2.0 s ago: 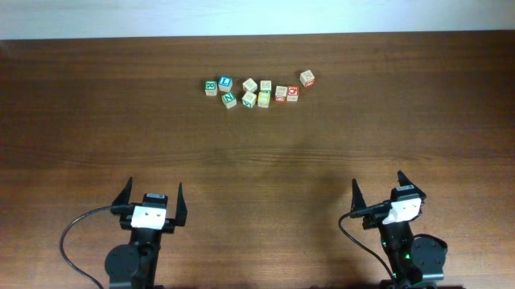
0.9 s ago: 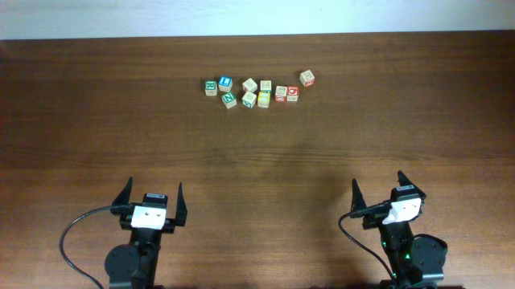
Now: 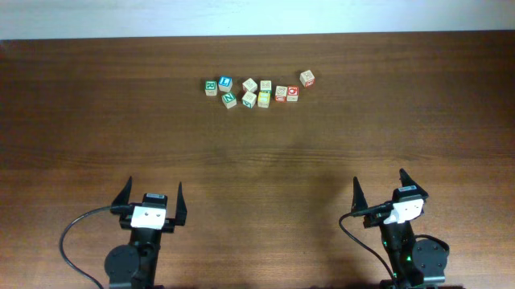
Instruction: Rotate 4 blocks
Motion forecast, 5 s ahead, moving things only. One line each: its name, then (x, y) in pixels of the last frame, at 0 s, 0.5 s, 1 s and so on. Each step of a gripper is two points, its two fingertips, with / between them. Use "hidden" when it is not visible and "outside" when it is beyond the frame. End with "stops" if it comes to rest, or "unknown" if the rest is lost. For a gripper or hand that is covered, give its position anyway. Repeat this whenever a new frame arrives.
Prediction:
red U letter block: (307, 78) (307, 78) (307, 78) (307, 78) (307, 78) (307, 78) hidden hidden hidden (319, 119) (313, 152)
robot's left gripper: (132, 179)/(178, 184) (130, 177)/(176, 181) (126, 164)/(173, 170) (140, 110)/(185, 125) (156, 80)/(194, 89) (161, 84)/(197, 92) stops
robot's right gripper: (356, 178)/(398, 170) (362, 174)/(406, 168) (370, 169)/(417, 161) (362, 133)/(409, 120) (332, 105)/(367, 100) (299, 87)/(328, 85) (290, 78)/(315, 74) (305, 73)/(321, 71) (313, 80)/(319, 80) (316, 114)/(322, 115) (305, 148)/(315, 148)

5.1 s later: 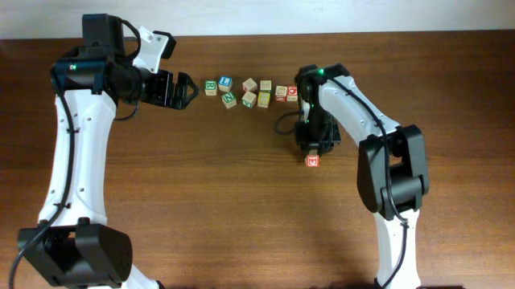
red Q letter block: (293, 94) hidden (293, 94) (296, 99) (297, 115) (293, 147) (291, 152) stops
robot's right gripper: (306, 155)/(316, 155) (291, 112)/(314, 112) (284, 86)/(302, 87) (293, 92)/(302, 93) (293, 110)/(298, 111) (288, 140)/(296, 142) (277, 113)/(294, 114) (268, 86)/(285, 88) (274, 97)/(286, 99) (278, 96)/(290, 96) (281, 108)/(288, 107)

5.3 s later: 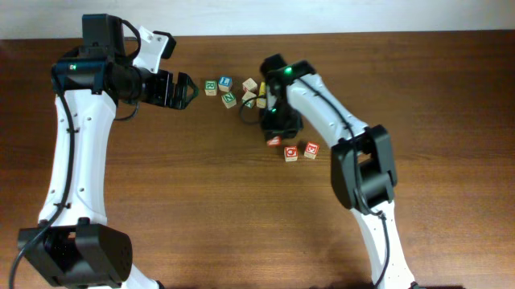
red Q letter block: (291, 153) (292, 153) (294, 153) (296, 153) (296, 153) (296, 153) (296, 153) (297, 157) (298, 163) stops
red-sided picture block: (274, 140) (276, 146) (278, 152) (280, 158) stops
robot's left gripper: (160, 84)/(196, 91) (160, 84)/(196, 91) (160, 84)/(196, 91) (160, 84)/(196, 91) (160, 84)/(196, 91) (164, 84)/(197, 91) (169, 99)/(205, 97) (172, 103)/(205, 101) (181, 105)/(214, 103) (185, 105)/(218, 104) (184, 105)/(219, 104)
robot's right gripper: (268, 139)/(275, 139) (269, 160)/(281, 158) (270, 154)/(282, 152) (265, 116)/(283, 114) (313, 130)/(330, 127) (294, 129)/(311, 128) (293, 133)/(297, 133) (296, 148)/(299, 148) (295, 146)/(302, 146) (307, 140)/(313, 139) (312, 154)/(318, 154)

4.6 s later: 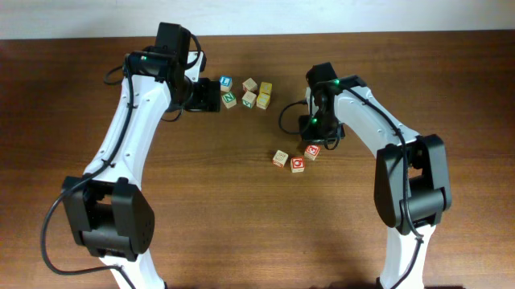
red U letter block: (312, 152) (312, 156) (312, 160) (312, 165) (303, 165) (282, 164) (273, 160) (264, 156) stops
red Q letter block: (298, 165) (298, 165) (298, 165) (298, 165) (291, 164) (270, 161) (261, 158) (252, 156) stops
red-sided picture block: (280, 158) (280, 158) (280, 158) (280, 158) (278, 158) (260, 155) (250, 154) (240, 152) stops
robot's left gripper: (185, 105)/(219, 104) (184, 105)/(219, 104) (195, 108)/(223, 108) (220, 126)/(243, 126) (220, 129)/(244, 128) (234, 135)/(259, 136) (206, 128)/(233, 126) (216, 125)/(233, 124) (236, 138)/(239, 138) stops
robot's right gripper: (308, 143)/(314, 142) (310, 154)/(315, 154) (308, 141)/(316, 141) (322, 165)/(330, 165) (310, 169)/(317, 169) (290, 167)/(298, 167) (270, 154)/(279, 154) (288, 141)/(300, 143) (296, 149)/(312, 152) stops

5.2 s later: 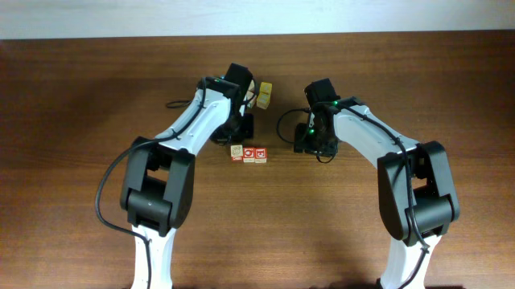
green N letter block: hidden hidden hidden hidden hidden (230, 102) (232, 106) (223, 130) (225, 144) (228, 151) (228, 150)
robot's left gripper: (239, 142)/(240, 142) (243, 143)/(246, 143) (224, 143)/(226, 143) (233, 146)/(235, 146) (223, 108)/(242, 110) (220, 81)/(241, 84) (229, 100)/(240, 102) (220, 127)/(230, 128) (219, 148)/(231, 150) (223, 152)/(238, 153) (221, 155)/(235, 157)

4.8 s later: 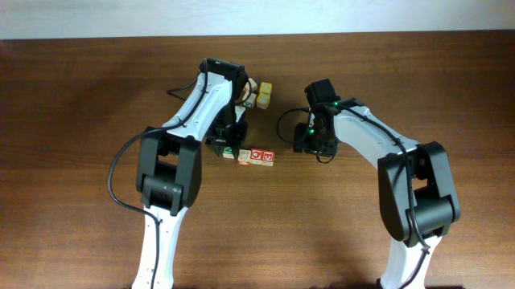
green N letter block: (229, 152) (225, 147) (226, 149) (227, 151) (228, 151) (232, 153) (240, 155) (240, 155) hidden hidden (240, 155)
robot's left gripper: (222, 155)/(236, 156) (217, 143)/(220, 143) (224, 139)/(224, 139) (226, 142)/(226, 142) (218, 145)/(218, 145) (228, 151)/(228, 151) (216, 135)/(216, 135) (161, 79)/(161, 79) (152, 79)/(152, 79) (168, 80)/(168, 80) (196, 126)/(196, 126)
robot's right gripper: (295, 149)/(312, 151) (295, 149)/(312, 151) (295, 149)/(312, 151) (295, 149)/(312, 151) (295, 149)/(312, 151) (295, 149)/(312, 151) (298, 152)/(314, 154) (248, 164)/(248, 164) (249, 165)/(249, 165) (255, 139)/(256, 139) (291, 161)/(292, 161)

